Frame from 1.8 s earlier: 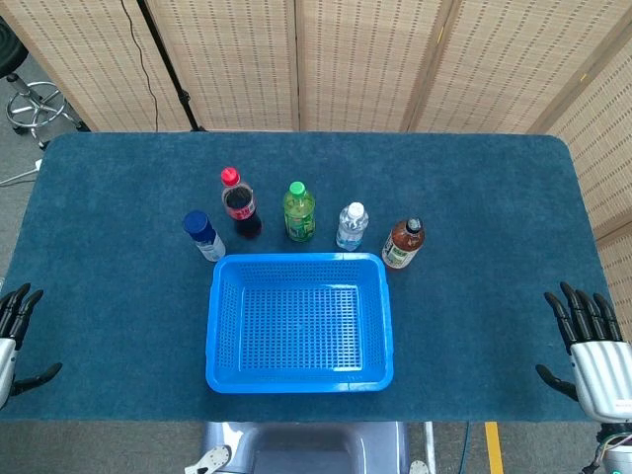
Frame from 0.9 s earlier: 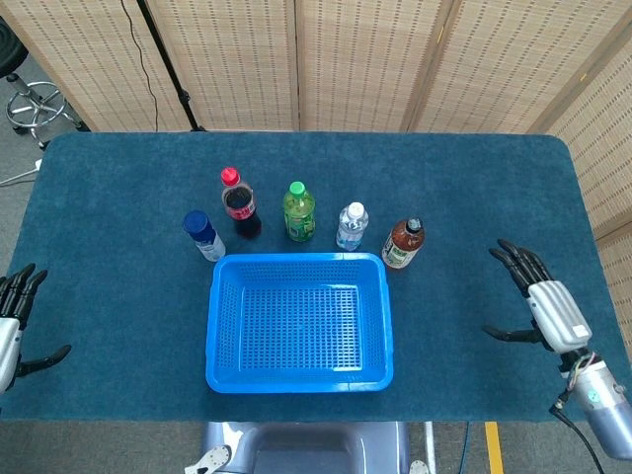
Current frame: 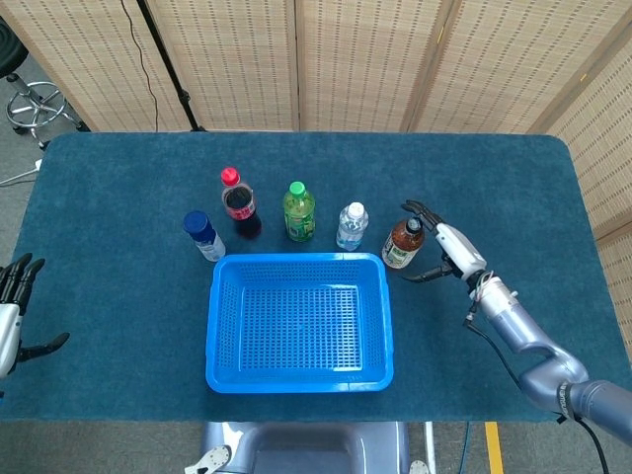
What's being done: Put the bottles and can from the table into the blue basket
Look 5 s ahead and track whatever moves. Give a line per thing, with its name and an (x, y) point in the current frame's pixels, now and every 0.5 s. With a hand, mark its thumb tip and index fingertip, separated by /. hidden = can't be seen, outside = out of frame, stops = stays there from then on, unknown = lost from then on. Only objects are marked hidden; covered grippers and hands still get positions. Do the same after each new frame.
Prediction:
brown tea bottle: (403, 244) (402, 241) (404, 233) (402, 230) (376, 286) (354, 326) (337, 325) (326, 321) stops
clear water bottle: (352, 227) (352, 227) (352, 227) (352, 227) (352, 227) (352, 227) (352, 227) (352, 227) (352, 227) (350, 228) (351, 258)
right robot hand: (402, 277)/(402, 205) (390, 258)/(397, 212) (388, 240)/(398, 210) (390, 241)/(397, 207) (363, 304)/(363, 266) (364, 325)/(355, 261) (401, 261)/(406, 183) (371, 247)/(377, 179) (347, 242)/(354, 186) (339, 236)/(348, 204) (342, 271)/(346, 235)

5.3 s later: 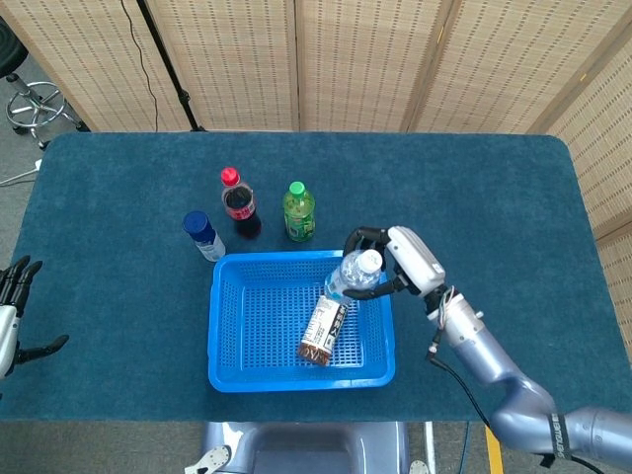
brown tea bottle: (324, 321) (324, 321) (315, 322) (298, 321) stops
clear water bottle: (353, 276) (357, 329) (354, 330) (339, 330) stops
green tea bottle: (299, 212) (299, 212) (299, 212) (299, 212) (299, 212) (299, 212) (301, 212) (308, 217) (331, 240) (355, 270) (358, 281)
left robot hand: (68, 336)/(41, 262) (65, 336)/(38, 262) (64, 335)/(37, 261) (67, 333)/(39, 260) (65, 332)/(37, 259) (60, 327)/(30, 255) (57, 325)/(25, 254) (62, 329)/(31, 257) (65, 334)/(36, 261) (62, 336)/(32, 262) (66, 332)/(38, 258)
right robot hand: (344, 292)/(345, 254) (349, 345)/(346, 303) (355, 317)/(344, 244) (353, 251)/(358, 178) (320, 242)/(325, 176) (283, 232)/(293, 170) (276, 218)/(289, 178) (283, 220)/(294, 197) (304, 252)/(314, 223) (327, 283)/(337, 255) (339, 290)/(344, 244)

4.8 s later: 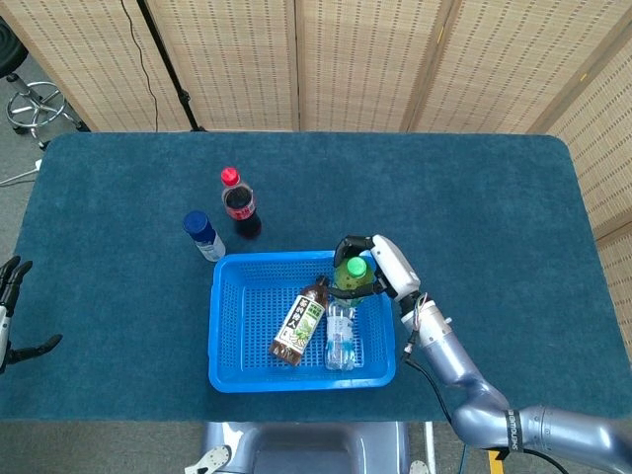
brown tea bottle: (299, 322) (297, 321) (286, 321) stops
green tea bottle: (353, 280) (366, 282) (360, 272) stops
blue and white can: (204, 236) (204, 236) (204, 236) (204, 236) (204, 236) (202, 234) (193, 231) (213, 254) (258, 279) (246, 277) (239, 276)
left robot hand: (61, 336)/(32, 262) (73, 325)/(47, 251) (102, 297)/(76, 224) (177, 276)/(166, 205) (197, 261)/(182, 196) (211, 246)/(204, 200) (204, 239)/(204, 219) (224, 267)/(232, 245) (261, 289)/(267, 261) (216, 270)/(210, 209) (186, 244)/(169, 168)
right robot hand: (327, 289)/(335, 264) (357, 291)/(358, 214) (448, 313)/(449, 236) (494, 345)/(505, 273) (502, 340)/(516, 266) (501, 338)/(516, 263) (500, 337)/(515, 263) (497, 339)/(511, 264) (498, 337)/(513, 263) (491, 340)/(503, 266) (487, 339)/(497, 266)

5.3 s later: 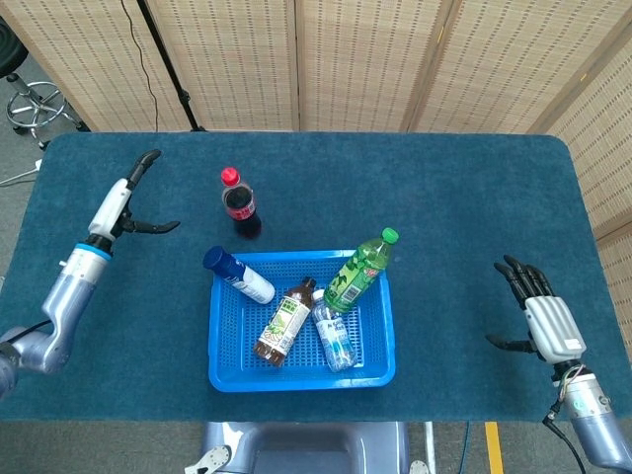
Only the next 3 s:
cola bottle with red cap: (241, 204) (241, 204) (246, 200) (249, 186) (273, 252) (284, 288) (282, 293)
left robot hand: (180, 222)/(160, 153) (236, 214)/(224, 153) (251, 212)/(260, 175) (254, 200)/(263, 165) (284, 273)/(297, 240) (293, 309)/(308, 269) (281, 315)/(301, 237)
right robot hand: (486, 336)/(495, 264) (491, 330)/(501, 259) (494, 327)/(505, 257) (493, 330)/(504, 258) (492, 331)/(503, 259) (496, 331)/(509, 258) (498, 331)/(512, 258)

